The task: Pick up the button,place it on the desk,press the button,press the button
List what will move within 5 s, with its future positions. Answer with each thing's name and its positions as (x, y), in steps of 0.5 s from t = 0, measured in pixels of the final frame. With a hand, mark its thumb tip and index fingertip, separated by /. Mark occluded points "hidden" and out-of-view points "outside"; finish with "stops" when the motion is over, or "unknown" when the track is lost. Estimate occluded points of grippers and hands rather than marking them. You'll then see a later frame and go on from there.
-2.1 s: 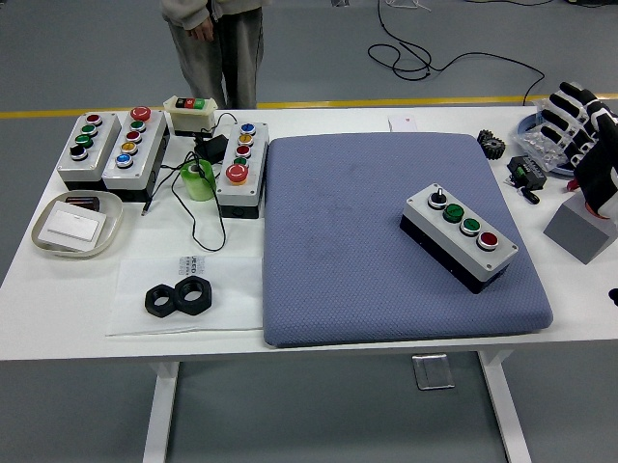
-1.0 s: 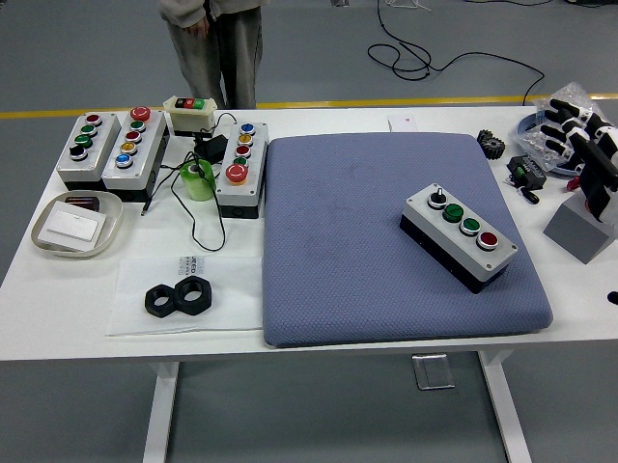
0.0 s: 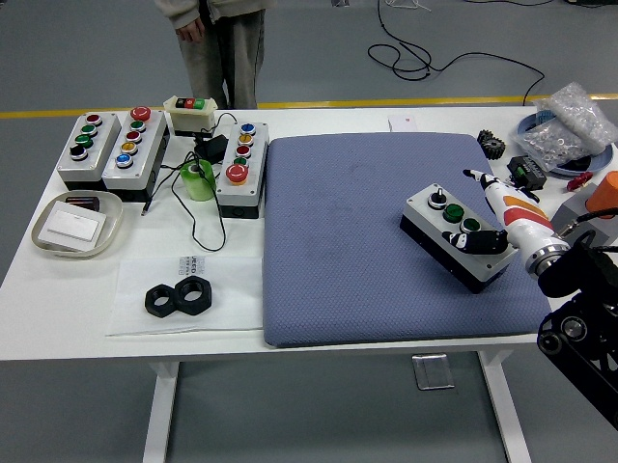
grey four-button control box: (459, 237) (459, 237) (459, 237) (460, 236) (463, 227) (436, 239) (422, 262) (424, 271) stops
white and black robot hand: (444, 234)/(463, 172) (423, 241)/(448, 179) (431, 243)/(457, 185) (443, 249)/(458, 196) (451, 243)/(461, 188) (434, 262)/(420, 201) (429, 286)/(393, 227) (430, 294)/(395, 236) (433, 293)/(397, 233) (431, 291)/(395, 222) (433, 271)/(407, 194)
human hand on the left: (202, 30)/(199, 41) (291, 46)/(293, 57) (402, 5)/(412, 15) outside outside outside outside outside outside outside outside

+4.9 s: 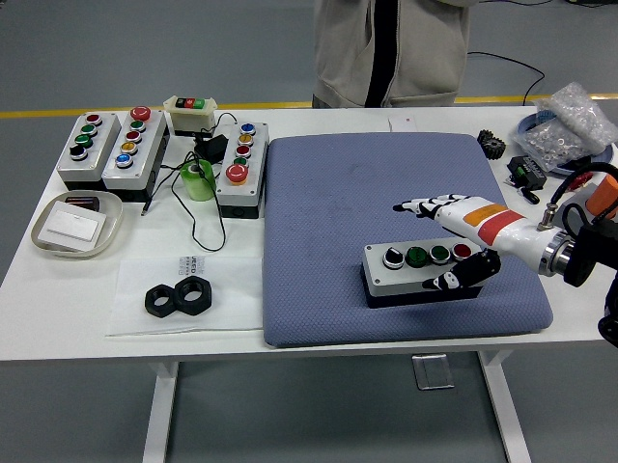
white and black robot hand: (423, 285)/(393, 208) (472, 215)/(463, 137) (490, 229)/(467, 203) (485, 253)/(464, 234) (483, 264)/(463, 247) (482, 269)/(464, 249) (475, 266)/(457, 247) (458, 267)/(438, 249) (456, 273)/(436, 253) (458, 272)/(440, 251) (506, 176)/(494, 114)

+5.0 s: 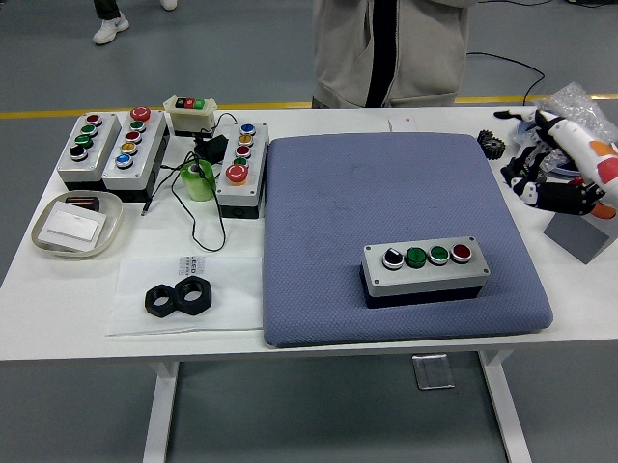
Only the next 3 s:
white and black robot hand: (506, 176)/(494, 114) (610, 90)/(616, 69) (616, 156)/(606, 117) (616, 169)/(603, 126) stops
human hand on the left: outside outside outside outside (475, 34)/(479, 52) (382, 144)/(388, 156) (383, 243)/(388, 270)

